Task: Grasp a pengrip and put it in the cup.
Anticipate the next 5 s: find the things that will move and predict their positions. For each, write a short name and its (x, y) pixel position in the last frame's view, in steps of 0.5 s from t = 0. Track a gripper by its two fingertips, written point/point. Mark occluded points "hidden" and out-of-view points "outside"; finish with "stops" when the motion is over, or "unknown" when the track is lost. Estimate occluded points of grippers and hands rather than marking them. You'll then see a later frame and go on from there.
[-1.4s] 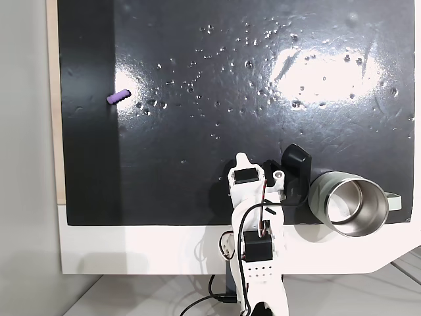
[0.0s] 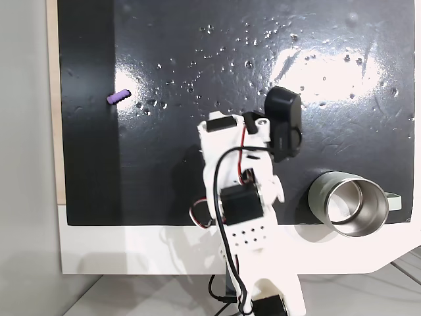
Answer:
purple pen grip: (119, 97) hidden hidden hidden hidden hidden hidden hidden (314, 108) (369, 189) (374, 215)
gripper: (215, 117)/(214, 117) (147, 104)/(145, 94) (118, 111)/(113, 96) (115, 106)/(109, 90) (121, 103)/(118, 92) (123, 103)/(123, 102) (143, 90)/(142, 89) (211, 68)/(211, 67) (303, 117)/(303, 116) (359, 194)/(359, 193) (368, 220)/(368, 219)

